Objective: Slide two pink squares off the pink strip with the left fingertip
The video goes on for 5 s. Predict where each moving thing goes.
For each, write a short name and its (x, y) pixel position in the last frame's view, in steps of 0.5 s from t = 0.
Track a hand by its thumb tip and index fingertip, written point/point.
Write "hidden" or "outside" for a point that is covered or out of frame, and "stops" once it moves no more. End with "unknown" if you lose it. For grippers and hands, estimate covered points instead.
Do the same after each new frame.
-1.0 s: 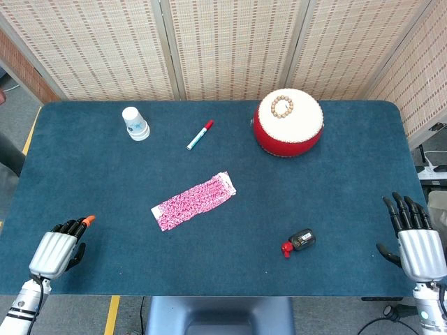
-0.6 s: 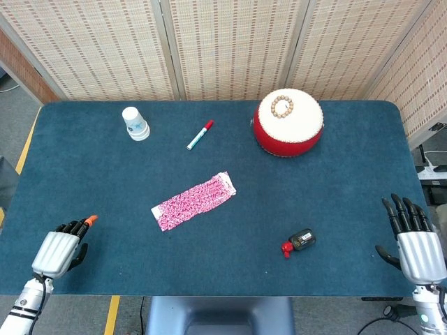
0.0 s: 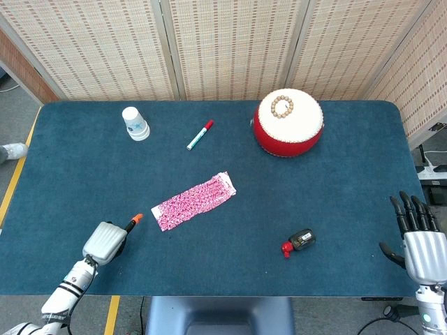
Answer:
pink patterned square card: (162, 217) (162, 217) (161, 216) (161, 217) (161, 217) (153, 215) (127, 217) (122, 219) stops
pink patterned square card: (169, 213) (169, 213) (169, 213) (169, 213) (169, 213) (169, 213) (169, 213) (169, 213) (169, 213) (168, 213) (153, 222)
left robot hand: (126, 238)/(141, 215) (142, 235)/(155, 215) (137, 235)/(151, 216) (125, 237)/(135, 222) (147, 239)/(161, 217) (144, 238)/(157, 218) (120, 236)/(130, 219) (140, 238)/(154, 215) (159, 236)/(173, 214) (163, 234)/(175, 215) (147, 242)/(158, 224)

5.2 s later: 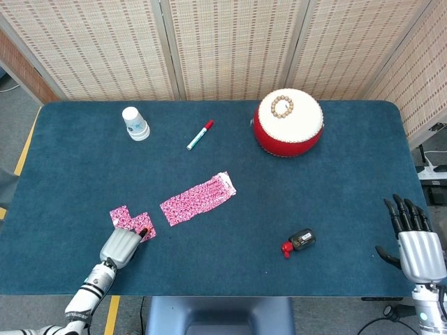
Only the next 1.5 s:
pink patterned square card: (143, 228) (136, 239) stops
left robot hand: (138, 246)/(148, 230) (127, 260)/(136, 244) (125, 261)/(133, 244) (121, 260)/(132, 241)

